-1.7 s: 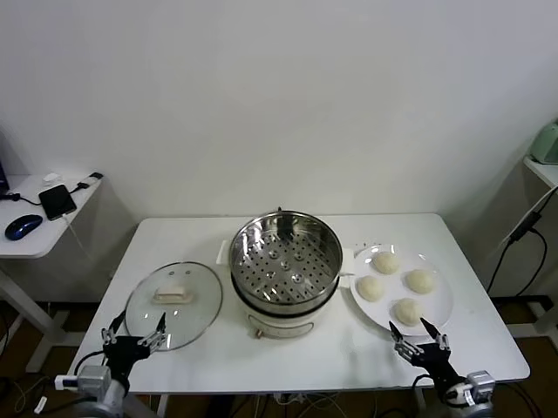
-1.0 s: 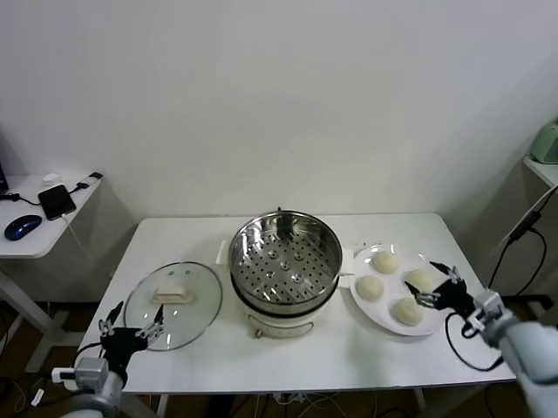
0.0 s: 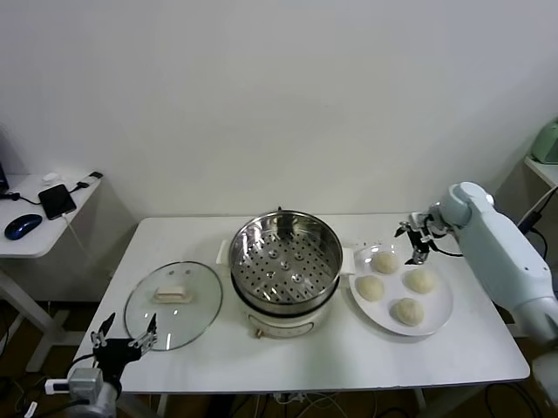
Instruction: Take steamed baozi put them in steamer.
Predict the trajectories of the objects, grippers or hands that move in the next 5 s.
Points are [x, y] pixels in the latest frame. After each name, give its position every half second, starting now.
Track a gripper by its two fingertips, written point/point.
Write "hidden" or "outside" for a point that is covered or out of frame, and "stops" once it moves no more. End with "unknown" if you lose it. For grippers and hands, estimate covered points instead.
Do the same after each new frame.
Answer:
white baozi: [385, 262] [385, 262] [385, 262] [385, 262] [369, 237] [341, 197] [296, 206] [280, 226] [277, 233] stops
robot's left gripper: [111, 314]/[152, 314] [111, 316]/[152, 317] [112, 318]/[152, 319] [114, 318]/[154, 319] [116, 316]/[156, 316] [107, 314]/[149, 314] [100, 315]/[143, 314] [98, 316]/[142, 314] [100, 317]/[143, 315] [103, 318]/[145, 315] [106, 318]/[149, 316]
robot's right gripper: [398, 239]/[408, 267] [388, 247]/[397, 273] [386, 252]/[395, 277] [387, 254]/[393, 273] [386, 235]/[391, 252] [336, 190]/[344, 207] [287, 205]/[305, 218] [274, 225]/[295, 231] [269, 233]/[289, 239] [269, 231]/[298, 241] [302, 211]/[330, 230]

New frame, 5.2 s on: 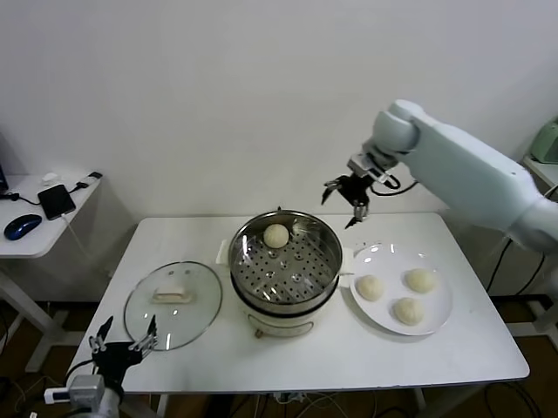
white baozi: [371, 287] [371, 287] [371, 287] [370, 287] [370, 287] [370, 287] [372, 281] [363, 238] [316, 227] [285, 242] [260, 260]
robot's left gripper: [109, 317]/[152, 315] [115, 318]/[156, 317] [115, 321]/[157, 320] [114, 322]/[156, 320] [115, 322]/[156, 321] [115, 323]/[156, 321] [115, 320]/[157, 319] [113, 312]/[155, 310] [108, 307]/[150, 304] stops
robot's right gripper: [331, 206]/[353, 232] [381, 234]/[394, 264] [376, 262]/[386, 292] [373, 275]/[382, 303] [370, 275]/[377, 303] [369, 275]/[376, 303] [373, 276]/[377, 292] [369, 232]/[373, 248] [319, 220]/[323, 237] [275, 245]/[276, 261] [257, 259]/[257, 276]

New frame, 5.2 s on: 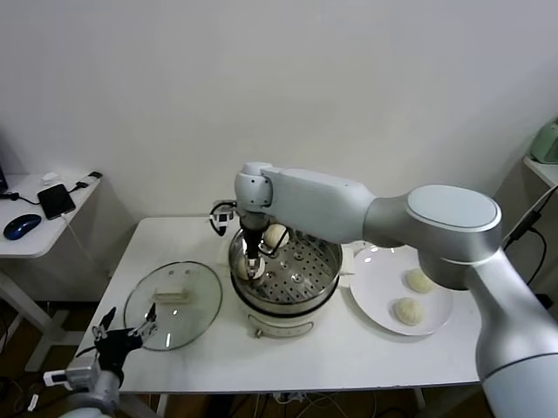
white baozi: [408, 311] [408, 311] [408, 311] [408, 311] [408, 311] [406, 311] [406, 310] [400, 289] [362, 226] [305, 234] [294, 270]
robot's left gripper: [111, 308]/[151, 304] [109, 312]/[149, 307] [117, 317]/[156, 311] [119, 319]/[158, 314] [116, 322]/[155, 316] [116, 323]/[155, 317] [117, 323]/[156, 318] [119, 320]/[158, 315] [109, 315]/[150, 310] [105, 308]/[147, 303] [104, 306]/[146, 301]
robot's right gripper: [255, 256]/[255, 280] [296, 233]/[299, 262] [388, 237]/[393, 267] [407, 269]/[419, 299] [407, 289]/[419, 318] [403, 297]/[415, 325] [407, 301]/[415, 323] [407, 286]/[413, 303] [360, 221]/[367, 237] [300, 232]/[318, 243] [287, 269]/[308, 270]

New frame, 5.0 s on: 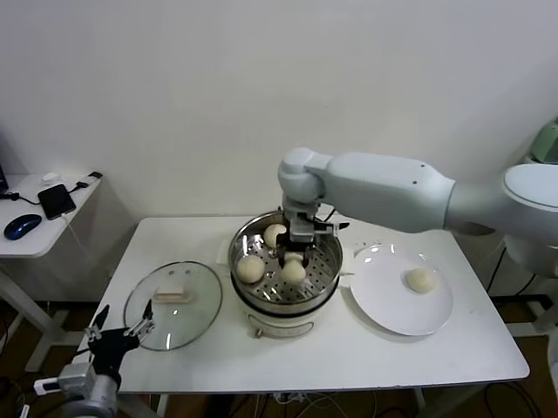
white baozi: [294, 270] [289, 288] stops
white baozi: [420, 280] [420, 280] [420, 280] [420, 280] [420, 280] [420, 280] [420, 280] [420, 280] [420, 276] [406, 253] [362, 226]
robot's left gripper: [104, 306]/[146, 301] [105, 304]/[147, 299] [108, 303]/[150, 298] [112, 302]/[153, 297] [122, 306]/[162, 301] [121, 313]/[160, 308] [122, 316]/[161, 311] [122, 318]/[161, 312] [124, 317]/[162, 312] [124, 313]/[163, 308] [121, 308]/[161, 304]
robot's right gripper: [287, 269]/[308, 270] [282, 291]/[302, 290] [276, 284]/[310, 287] [327, 232]/[355, 255] [404, 230]/[418, 259] [422, 254]/[433, 281] [420, 267]/[430, 294] [418, 270]/[427, 296] [419, 274]/[424, 291] [417, 254]/[422, 270] [363, 217]/[368, 234]

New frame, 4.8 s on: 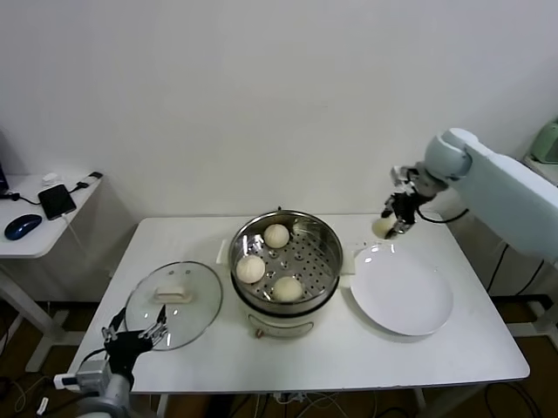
white baozi: [385, 227] [329, 223] [302, 246] [307, 255] stops
robot's left gripper: [122, 309]/[162, 305] [119, 304]/[159, 300] [116, 301]/[157, 297] [117, 300]/[157, 296] [116, 299]/[156, 295] [114, 292]/[154, 286] [119, 279]/[158, 273] [107, 269]/[149, 269] [118, 264]/[145, 281] [152, 275]/[161, 297] [161, 276]/[165, 298]
robot's right gripper: [387, 226]/[392, 243] [333, 219]/[337, 236] [303, 240]/[306, 256] [306, 251]/[310, 268] [310, 242]/[315, 267] [305, 208]/[305, 238] [321, 151]/[300, 176] [400, 196]/[369, 199] [433, 251]/[401, 248] [443, 260]/[411, 255] [446, 265]/[414, 259]

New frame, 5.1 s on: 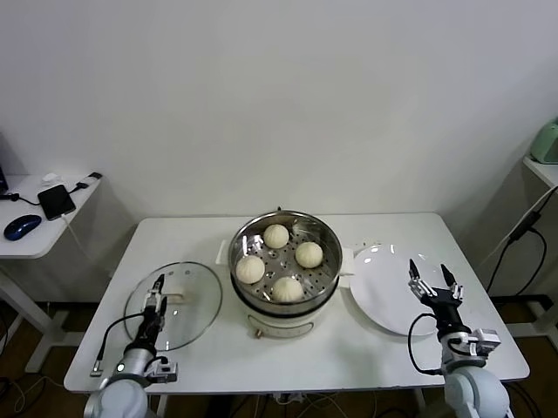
glass lid with white handle: [173, 306] [173, 306] [173, 306] [173, 306] [173, 306] [173, 307] [163, 296] [150, 275] [214, 257] [274, 256] [291, 254]
robot's left gripper: [161, 275]/[164, 297] [162, 273]/[164, 295] [164, 266]/[167, 288] [161, 262]/[165, 284] [163, 275]/[165, 284] [166, 280]/[167, 282] [144, 271]/[145, 274] [122, 248]/[124, 250] [195, 217]/[196, 219] [266, 215]/[267, 217] [277, 215]/[277, 217]
robot's right gripper: [446, 266]/[415, 260] [448, 269]/[416, 263] [448, 273]/[416, 266] [450, 274]/[418, 267] [449, 274]/[418, 268] [448, 273]/[417, 268] [450, 271]/[418, 265] [449, 273]/[418, 267] [448, 280]/[417, 273] [443, 283]/[412, 275] [443, 285]/[412, 277]

